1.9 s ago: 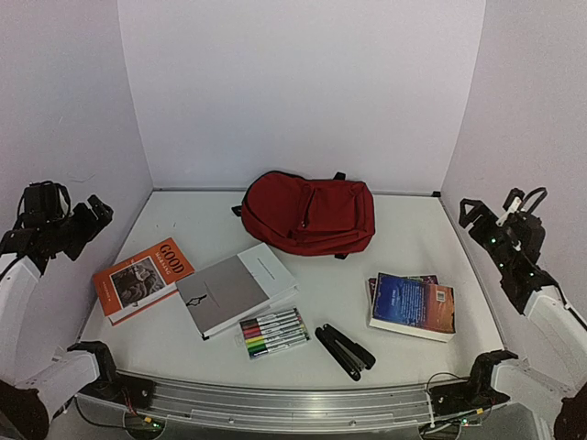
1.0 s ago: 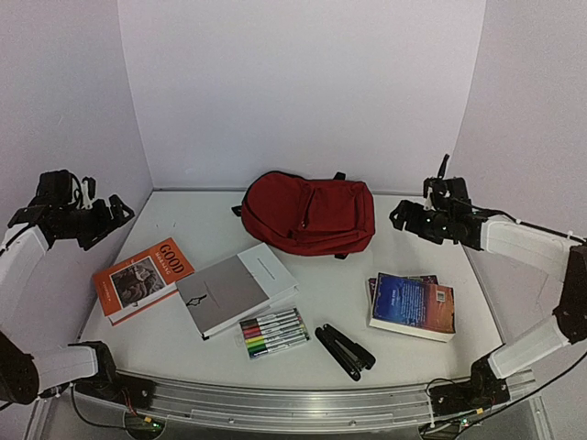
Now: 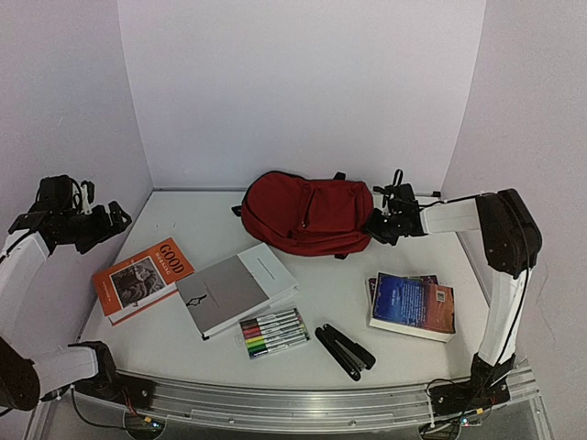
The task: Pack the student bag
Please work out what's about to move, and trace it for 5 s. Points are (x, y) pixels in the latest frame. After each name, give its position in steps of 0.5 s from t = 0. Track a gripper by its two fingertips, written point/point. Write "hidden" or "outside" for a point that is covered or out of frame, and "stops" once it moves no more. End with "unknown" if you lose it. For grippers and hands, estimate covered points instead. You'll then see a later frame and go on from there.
red backpack: (308, 214) (327, 207) (354, 228) (365, 236) (365, 236) (348, 242) (319, 250) (290, 259) (279, 262) stops
robot's left gripper: (102, 236)/(130, 220) (101, 236)/(129, 220) (103, 238)/(131, 222) (106, 238)/(133, 222) (108, 241)/(135, 225) (109, 243)/(136, 227) (109, 243)/(136, 227) (116, 242)/(141, 225) (195, 246)/(221, 238) (243, 250)/(269, 248) (243, 301)/(260, 301)
robot's right gripper: (364, 228)/(369, 232) (381, 191)/(381, 191) (411, 215)/(434, 227) (329, 236)/(354, 234) (309, 251)/(334, 244) (322, 241)/(322, 241) (306, 207)/(306, 207) (253, 257)/(281, 244) (295, 251)/(331, 243) (293, 261)/(321, 257) (298, 276)/(308, 275)

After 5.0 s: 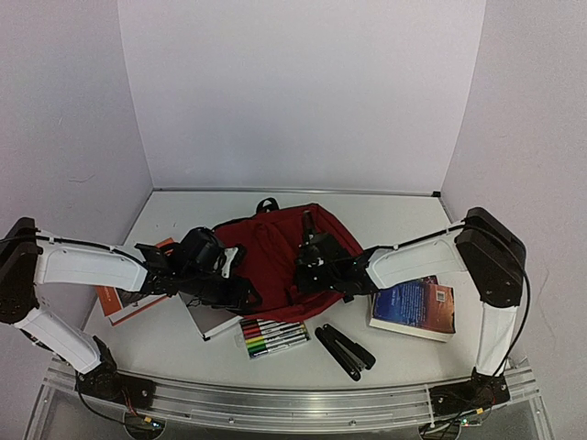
red backpack: (283, 263) (285, 265) (287, 266) (288, 266) (289, 266) (290, 265) (295, 262) (302, 258) (307, 255) stops
robot's left gripper: (244, 301)/(261, 301) (273, 286)/(287, 286) (288, 296)/(298, 294) (289, 299)/(299, 297) (292, 298)/(294, 297) (286, 296)/(286, 296) (281, 287)/(282, 287) (271, 272)/(271, 272) (248, 260)/(248, 259) (260, 260)/(260, 260) (259, 259)/(260, 259)
robot's right gripper: (299, 276)/(307, 275) (305, 275)/(306, 275) (305, 275)/(306, 275) (306, 275)/(306, 275) (306, 274)/(307, 274) (310, 273)/(311, 273) (319, 266)/(320, 266) (326, 262)/(326, 262) (332, 262)/(333, 262) (315, 245)/(338, 246) (278, 265)/(301, 257)

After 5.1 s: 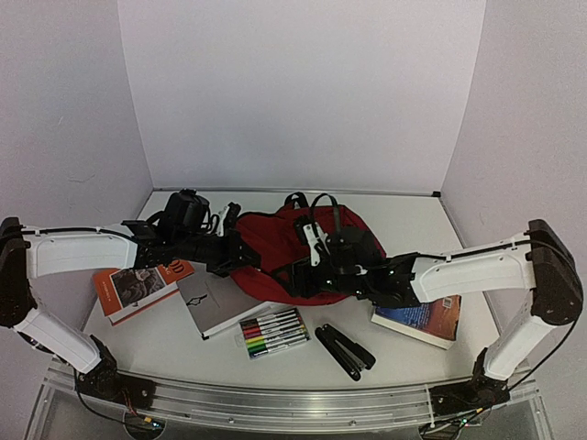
red backpack: (306, 255) (306, 255) (306, 256) (302, 258) (296, 261) (289, 263) (283, 265) (281, 265) (279, 265) (279, 266) (280, 270)
robot's left gripper: (259, 259)/(259, 259) (258, 259)/(258, 259) (257, 260)/(257, 259) (245, 253)/(245, 253) (218, 240)/(218, 240) (206, 221)/(206, 221) (208, 215)/(208, 215) (208, 215)/(208, 215) stops
robot's right gripper: (275, 272)/(296, 263) (265, 280)/(280, 271) (267, 277)/(267, 277) (269, 282)/(269, 282) (275, 287)/(275, 287) (280, 285)/(280, 285) (277, 284)/(295, 277) (230, 263)/(267, 250) (215, 262)/(242, 249) (225, 248)/(225, 248) (231, 256)/(232, 256)

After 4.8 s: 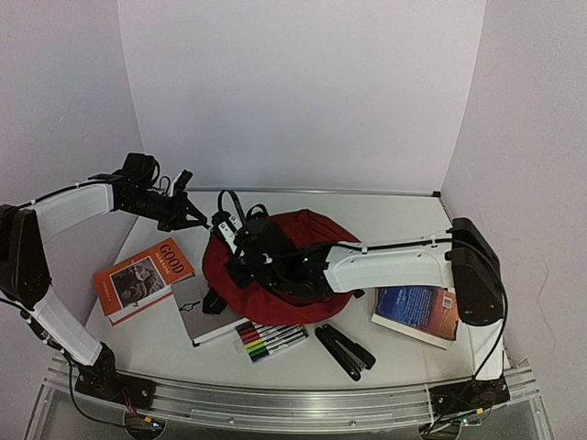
red backpack: (280, 267) (281, 274) (283, 280) (283, 283) (283, 285) (283, 282) (287, 275) stops
robot's left gripper: (205, 221)/(205, 221) (212, 216)/(212, 216) (222, 221)/(222, 221) (227, 228)/(227, 228) (216, 229)/(216, 229) (201, 208)/(213, 198) (180, 237)/(197, 218) (195, 263)/(212, 243) (199, 263)/(216, 243) (205, 266)/(223, 247) (211, 262)/(232, 245)
robot's right gripper: (231, 253)/(231, 253) (232, 263)/(232, 263) (245, 258)/(245, 258) (251, 257)/(251, 257) (246, 259)/(246, 259) (252, 249)/(252, 249) (237, 232)/(247, 230) (225, 246)/(250, 238) (235, 262)/(239, 260) (247, 258)/(247, 258) (256, 255)/(256, 255)

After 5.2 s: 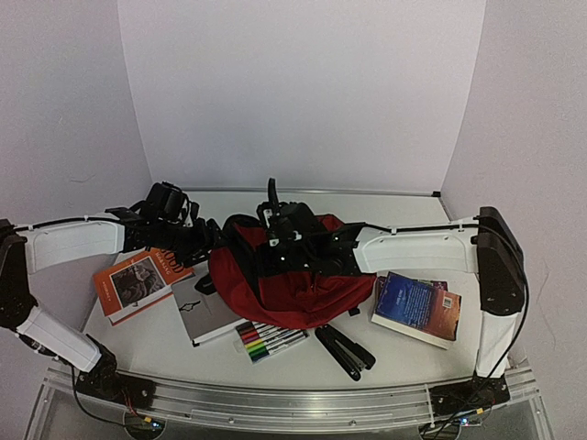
red backpack: (290, 271) (295, 261) (301, 249) (303, 245) stops
robot's left gripper: (210, 256)/(229, 243) (214, 249)/(214, 249) (217, 223)/(217, 223) (225, 231)/(225, 231) (230, 209)/(231, 208) (208, 226)/(228, 213) (190, 266)/(212, 248) (174, 292)/(198, 269) (168, 293)/(192, 270) (173, 300)/(196, 277) (170, 300)/(194, 277)
robot's right gripper: (258, 257)/(258, 257) (302, 226)/(302, 226) (359, 222)/(359, 222) (364, 240)/(364, 240) (354, 229)/(373, 235) (370, 223)/(398, 232) (340, 270)/(370, 274) (297, 289)/(315, 294) (284, 290)/(297, 297) (281, 290)/(290, 296) (285, 293)/(287, 295)

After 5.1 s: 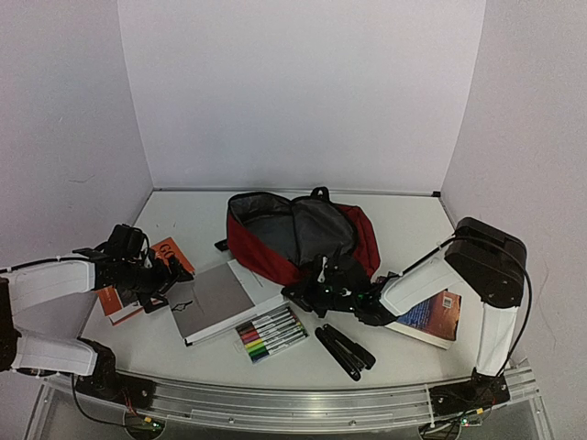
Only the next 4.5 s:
grey and white book: (225, 295) (223, 309) (228, 315) (246, 305) (264, 294) (263, 308) (268, 316) (273, 322) stops
robot's left gripper: (168, 301)/(191, 278) (167, 270)/(191, 249) (189, 267)/(210, 249) (218, 272)/(233, 261) (232, 279)/(245, 272) (242, 283)/(254, 279) (248, 289)/(257, 285) (253, 279)/(256, 275) (252, 283)/(259, 280) (248, 284)/(259, 280)
robot's right gripper: (284, 292)/(284, 292) (279, 295)/(279, 295) (285, 296)/(285, 296) (303, 267)/(303, 267) (315, 255)/(315, 255) (324, 278)/(324, 278) (326, 275)/(326, 275) (331, 284)/(331, 284) (324, 282)/(336, 286) (321, 289)/(341, 298)

